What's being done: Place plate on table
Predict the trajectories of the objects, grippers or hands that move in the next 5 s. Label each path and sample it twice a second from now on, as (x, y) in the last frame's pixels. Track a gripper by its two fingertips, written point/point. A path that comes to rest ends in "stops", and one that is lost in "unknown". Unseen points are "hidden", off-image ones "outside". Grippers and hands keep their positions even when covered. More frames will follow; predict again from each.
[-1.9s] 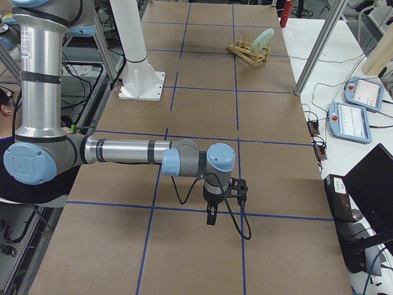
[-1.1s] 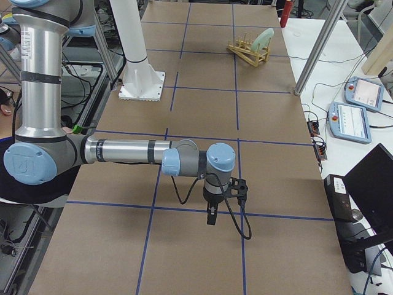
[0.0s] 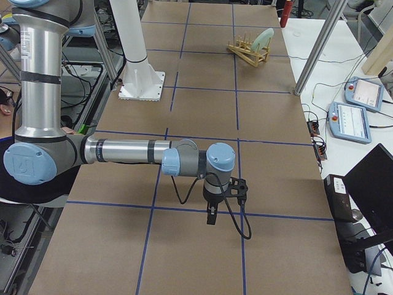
pale green plate: (262, 40) (262, 40) (262, 40) (262, 40) (262, 40) (264, 37) (264, 33) (262, 19) (257, 9) (244, 17) (229, 34)
right gripper: outside (258, 21)/(264, 17) (265, 30)/(270, 26) (266, 32)/(271, 29) (267, 32)/(270, 31) (268, 31)/(270, 29) (268, 26)/(270, 24) (266, 12)/(268, 10) (261, 2)/(263, 1) (247, 13)/(248, 11) (231, 35)/(231, 33)

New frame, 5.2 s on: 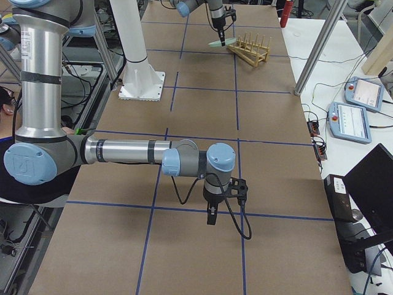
pale green plate: (222, 42) (214, 51) (206, 60) stops
right gripper: (223, 45)/(223, 43) (212, 57)/(213, 54) (201, 68)/(202, 66) outside outside outside outside outside outside outside outside

